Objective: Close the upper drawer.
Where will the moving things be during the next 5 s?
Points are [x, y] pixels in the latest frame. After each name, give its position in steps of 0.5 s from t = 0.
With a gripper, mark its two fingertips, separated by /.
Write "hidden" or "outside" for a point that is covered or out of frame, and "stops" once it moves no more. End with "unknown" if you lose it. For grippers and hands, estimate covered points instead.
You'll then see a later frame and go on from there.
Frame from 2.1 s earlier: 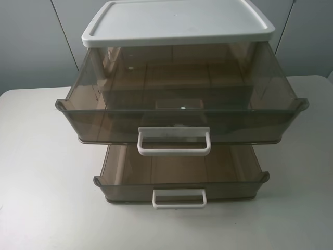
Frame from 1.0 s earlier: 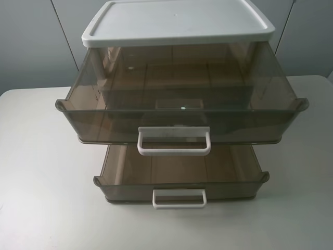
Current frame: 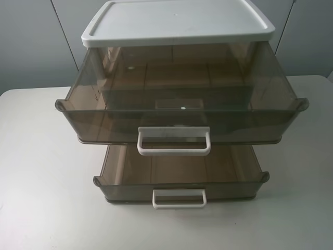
translucent brown drawer with white handle: [180, 94] [180, 94] [180, 94] [180, 93] [179, 85] [179, 76] [178, 67] [177, 59] [177, 56] stops
black robot gripper: outside [187, 99]/[201, 112] [153, 198]/[206, 220] [160, 214]/[187, 229] [166, 192]/[189, 206] [171, 170]/[189, 183] [167, 151]/[181, 162] [167, 133]/[180, 143] [159, 126]/[173, 134] [153, 124]/[166, 131] [148, 125]/[161, 133]

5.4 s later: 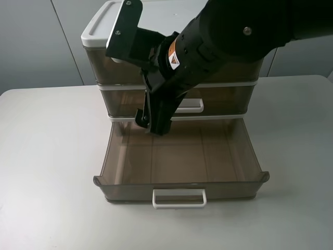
black robot gripper: [143, 126]/[156, 134] [141, 128]/[152, 137] [140, 126]/[153, 135] [139, 108]/[159, 120] outside outside outside outside outside outside outside

